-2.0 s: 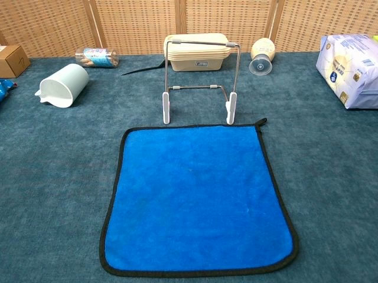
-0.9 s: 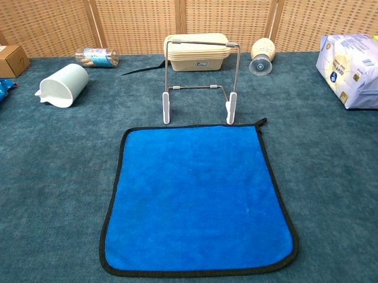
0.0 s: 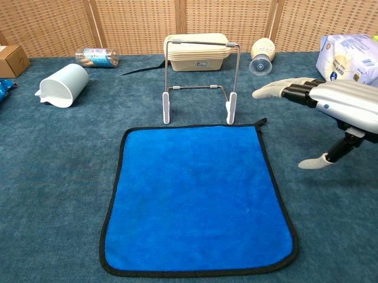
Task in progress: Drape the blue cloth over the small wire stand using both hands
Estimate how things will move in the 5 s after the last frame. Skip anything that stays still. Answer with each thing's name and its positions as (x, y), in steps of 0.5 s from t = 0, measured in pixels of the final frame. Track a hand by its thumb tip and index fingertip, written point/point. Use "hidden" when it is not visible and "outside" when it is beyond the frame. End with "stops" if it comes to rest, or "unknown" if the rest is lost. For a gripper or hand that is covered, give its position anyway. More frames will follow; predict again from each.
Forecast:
blue cloth with black trim: (197, 199) (197, 199) (197, 199) (197, 199) (195, 199) (191, 199) (187, 199) (188, 199) (192, 201) stops
left robot hand: outside outside outside outside outside outside outside outside (0, 150)/(17, 121) (53, 160)/(80, 124) (84, 176)/(122, 136)
right robot hand: (300, 165)/(253, 95) (289, 176)/(242, 113) (281, 182)/(234, 123) (278, 184)/(232, 129) (264, 183)/(214, 130) (250, 177)/(205, 141) (243, 169)/(214, 159) (246, 172)/(232, 167) (254, 174)/(253, 165) (252, 175)/(250, 166) (250, 175)/(249, 166)

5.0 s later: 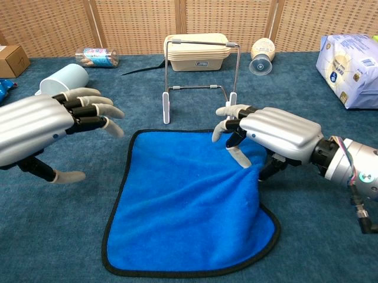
blue cloth with black trim: (191, 201) (191, 201) (191, 201) (192, 201) (195, 201) (200, 200) (203, 198) (205, 197) (204, 194) (201, 188) (191, 151)
left robot hand: (84, 176)/(122, 136) (103, 197)/(147, 145) (114, 200)/(158, 149) (124, 200)/(168, 150) (135, 196)/(176, 147) (149, 192)/(183, 152) (156, 187)/(179, 164) (159, 180)/(170, 170) (154, 171)/(157, 164) (142, 158)/(147, 150) (121, 114)/(128, 103)
right robot hand: (250, 175)/(249, 166) (250, 176)/(249, 167) (250, 176)/(249, 167) (251, 175)/(250, 166) (254, 173)/(252, 164) (257, 171)/(255, 162) (260, 168)/(257, 159) (261, 167)/(259, 158) (259, 166)/(258, 157) (257, 160)/(257, 150) (256, 123)/(256, 113)

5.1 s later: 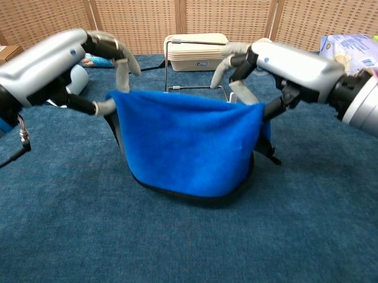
blue cloth with black trim: (188, 143) (178, 68) (175, 31) (180, 16) (180, 9) (181, 8) (185, 20) (182, 34) (180, 39) stops
left robot hand: (116, 103)/(123, 92) (108, 15)/(112, 1) outside outside outside outside outside outside (143, 2)/(150, 0) (142, 4)/(148, 0) (138, 2)/(144, 0)
right robot hand: (255, 114)/(256, 104) (246, 30)/(245, 18) outside outside outside outside outside outside (210, 7)/(208, 0) (218, 12)/(214, 0) (217, 12)/(214, 0)

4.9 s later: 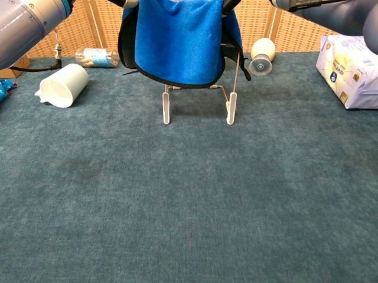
blue cloth with black trim: (180, 42) (180, 44) (181, 45) (189, 46) (195, 44) (199, 45) (200, 45) (200, 46) (201, 47) (202, 50) (203, 54)
left robot hand: (139, 1)/(145, 0) (133, 5)/(140, 0) (135, 7)/(142, 0) (146, 8)/(152, 0) (152, 8)/(158, 0) (154, 10)/(160, 0) (153, 11)/(159, 0) (153, 11)/(159, 0) (153, 13)/(158, 2) (152, 15)/(156, 5) (151, 18)/(156, 7)
right robot hand: (216, 11)/(213, 0) (221, 15)/(218, 2) (221, 16)/(219, 4) (229, 15)/(227, 3) (237, 13)/(235, 1) (244, 14)/(242, 2) (248, 16)/(246, 4) (249, 16)/(248, 4) (251, 18)/(249, 6) (253, 23)/(249, 10) (255, 30)/(249, 14)

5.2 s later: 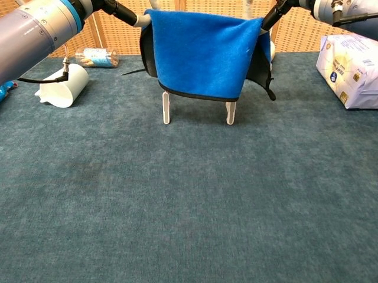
blue cloth with black trim: (204, 55) (202, 60) (201, 65) (202, 72) (204, 78) stops
left robot hand: (151, 19)/(157, 8) (147, 24)/(156, 4) (146, 29)/(158, 0) (144, 36)/(162, 0) (142, 40)/(162, 0) (140, 39)/(161, 0) (133, 38)/(154, 0) (109, 35)/(131, 0) (54, 40)/(77, 0) outside outside
right robot hand: (256, 33)/(248, 16) (255, 40)/(229, 1) (255, 44)/(227, 0) (256, 49)/(229, 0) (259, 55)/(232, 2) (264, 62)/(235, 10) (272, 66)/(240, 16) (290, 64)/(259, 9) (327, 58)/(298, 0) outside outside

